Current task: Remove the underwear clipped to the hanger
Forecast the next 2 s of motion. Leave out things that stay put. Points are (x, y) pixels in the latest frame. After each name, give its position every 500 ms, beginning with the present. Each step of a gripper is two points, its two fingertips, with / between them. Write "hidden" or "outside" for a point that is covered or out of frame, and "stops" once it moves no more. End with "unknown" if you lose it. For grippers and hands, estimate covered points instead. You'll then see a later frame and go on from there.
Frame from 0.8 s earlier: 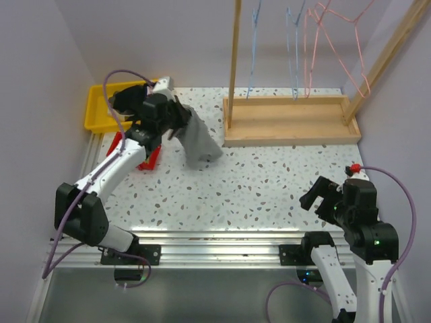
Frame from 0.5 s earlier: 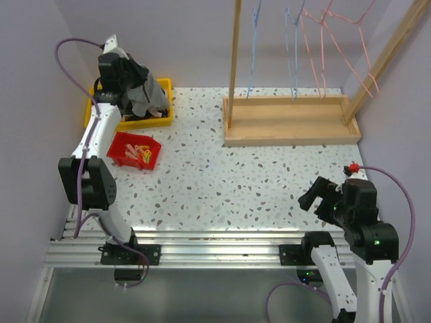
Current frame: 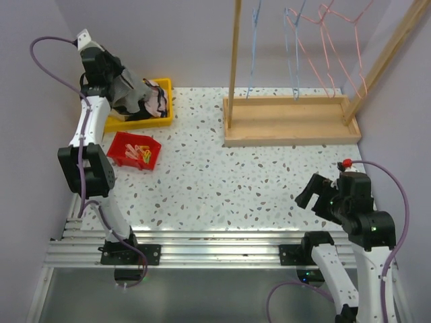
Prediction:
grey underwear: (128, 91) (133, 103) (123, 94) stops
robot's left gripper: (117, 61)/(119, 60) (131, 86)/(146, 75) (142, 87)/(153, 83) (162, 117)/(166, 121) (171, 138)/(172, 153)
robot's right gripper: (297, 199)/(320, 210) (295, 199)/(319, 209) (296, 194)/(320, 204) (309, 183)/(334, 187) (317, 195)/(342, 190)

